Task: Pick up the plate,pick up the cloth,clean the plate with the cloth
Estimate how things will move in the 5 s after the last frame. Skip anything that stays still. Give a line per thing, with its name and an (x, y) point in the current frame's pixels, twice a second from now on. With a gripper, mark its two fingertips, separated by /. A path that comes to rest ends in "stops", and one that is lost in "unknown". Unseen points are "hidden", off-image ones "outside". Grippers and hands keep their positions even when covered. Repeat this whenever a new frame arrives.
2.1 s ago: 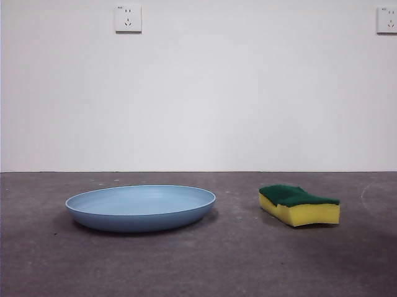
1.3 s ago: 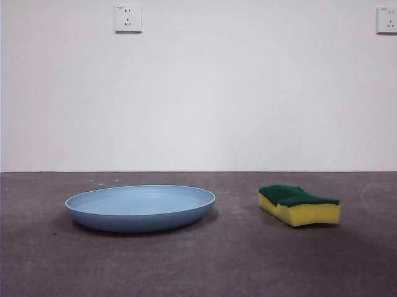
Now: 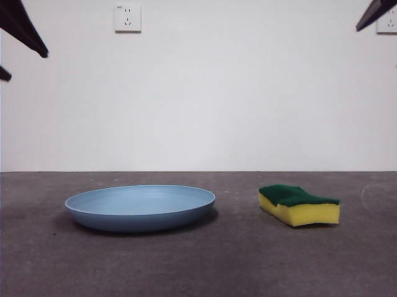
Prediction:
blue plate: (140, 209) (140, 209) (140, 209) (140, 209) (139, 211) (119, 146) (99, 106) (96, 105) (99, 103) (125, 115) (166, 126)
yellow and green sponge: (299, 205) (299, 205) (299, 205) (299, 205) (299, 205) (299, 205) (299, 205) (303, 203) (302, 199) (263, 119) (211, 85)
left gripper: (46, 56)/(9, 79) (83, 110)/(46, 127) (98, 176)/(60, 183) (94, 201)/(62, 205) (86, 203)/(78, 203) (66, 128)/(62, 127) (47, 86)/(43, 85) (43, 85)/(39, 84) (46, 82)/(43, 81) (71, 98)/(67, 97) (108, 106)/(104, 105)
right gripper: (357, 30)/(396, 66) (353, 30)/(396, 73) (355, 32)/(396, 74) (355, 31)/(396, 74) (352, 30)/(396, 74) (296, 91)/(344, 113) (271, 175)/(314, 172) (281, 209)/(313, 198) (289, 210)/(308, 200) (251, 129)/(266, 121) (198, 97)/(214, 90)

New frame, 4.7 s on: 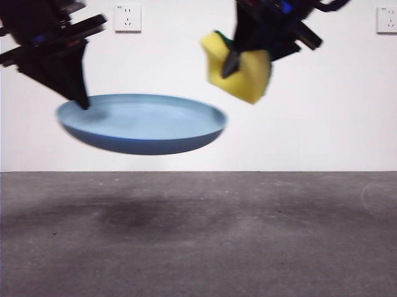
blue plate: (141, 124) (182, 127) (189, 125) (178, 132) (185, 122) (183, 131) (178, 130) (160, 133) (134, 174) (124, 208) (124, 210)
yellow and green sponge: (238, 67) (194, 97) (202, 126) (218, 116) (161, 105) (211, 126) (193, 109) (167, 98) (218, 57) (285, 35) (309, 54)
left gripper: (86, 109)/(82, 108) (122, 103)/(118, 103) (125, 99)/(121, 99) (111, 108)/(107, 107) (116, 101)/(112, 100) (114, 103)/(110, 103) (111, 108)/(108, 108) (100, 115)/(96, 114) (80, 156)/(77, 155) (73, 195)/(69, 194) (98, 130)/(55, 135)
right gripper: (224, 77)/(241, 71) (181, 109)/(198, 102) (197, 146)/(210, 132) (213, 130)/(225, 121) (150, 121)/(167, 114) (208, 142)/(219, 132) (187, 124)/(199, 116) (157, 113)/(172, 105) (208, 72)/(222, 64) (276, 53)/(289, 44) (300, 69)/(311, 61)

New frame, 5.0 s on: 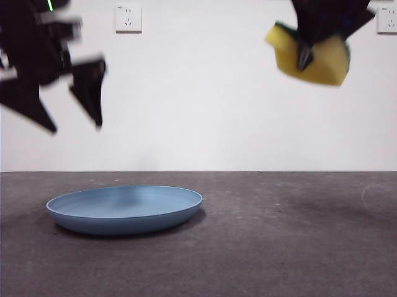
yellow and green sponge: (310, 54) (295, 162) (292, 202) (280, 207) (273, 210) stops
right gripper: (301, 70)/(312, 61) (290, 176)/(301, 166) (269, 218)/(304, 204) (257, 170)/(306, 161) (282, 61)/(295, 60) (330, 32)/(333, 34) (353, 32)/(356, 36) (355, 35)/(358, 39) stops

